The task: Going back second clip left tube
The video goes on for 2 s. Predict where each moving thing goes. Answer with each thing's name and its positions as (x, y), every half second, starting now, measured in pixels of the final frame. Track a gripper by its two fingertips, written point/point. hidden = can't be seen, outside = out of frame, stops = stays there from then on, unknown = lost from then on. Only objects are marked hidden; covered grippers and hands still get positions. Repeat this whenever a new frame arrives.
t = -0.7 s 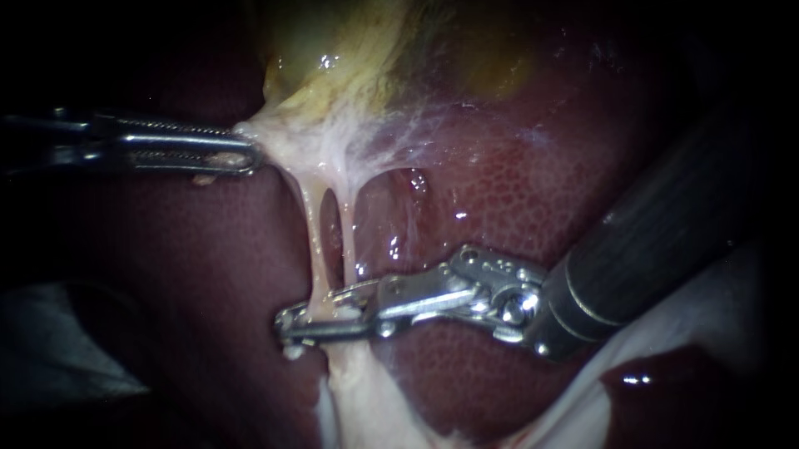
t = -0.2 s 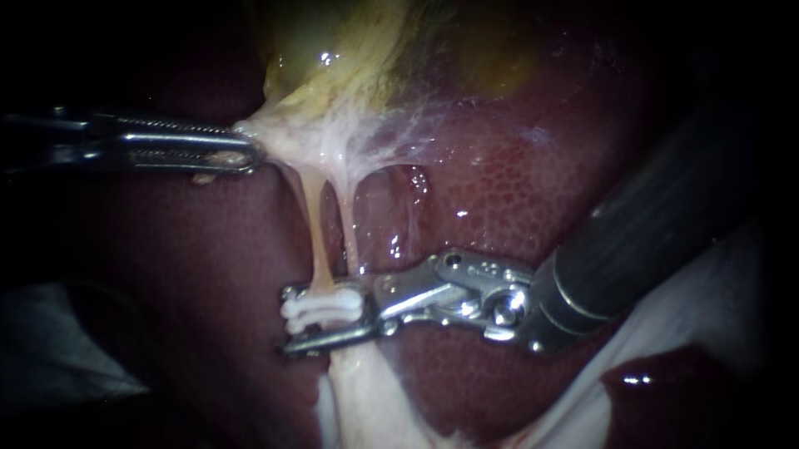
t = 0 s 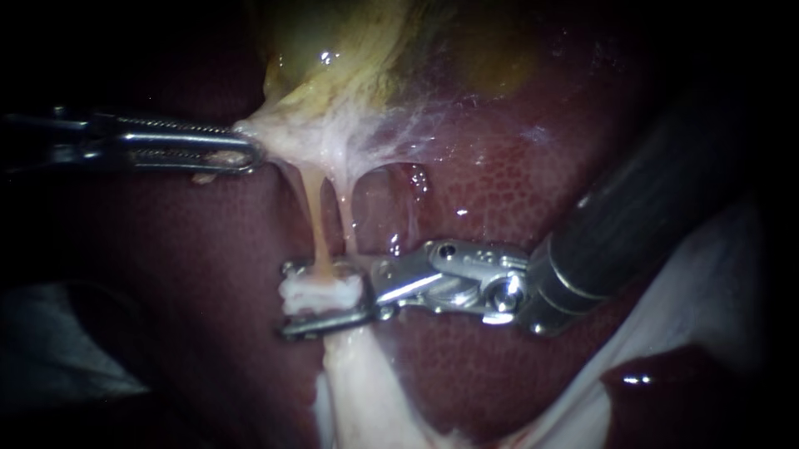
white surgical clip: (321, 289) (324, 290) (326, 291) (330, 294) (347, 306)
white surgical clip: (321, 303) (326, 305) (328, 306) (332, 309) (347, 323)
left gripper: (260, 143)/(257, 161) (258, 144)/(256, 162) (257, 145)/(255, 162) (265, 149)/(262, 167) (295, 167)/(290, 185)
right gripper: (286, 267)/(278, 332) (339, 244)/(334, 312) (404, 232)/(402, 304) (470, 232)/(471, 310) (473, 226)/(473, 303)

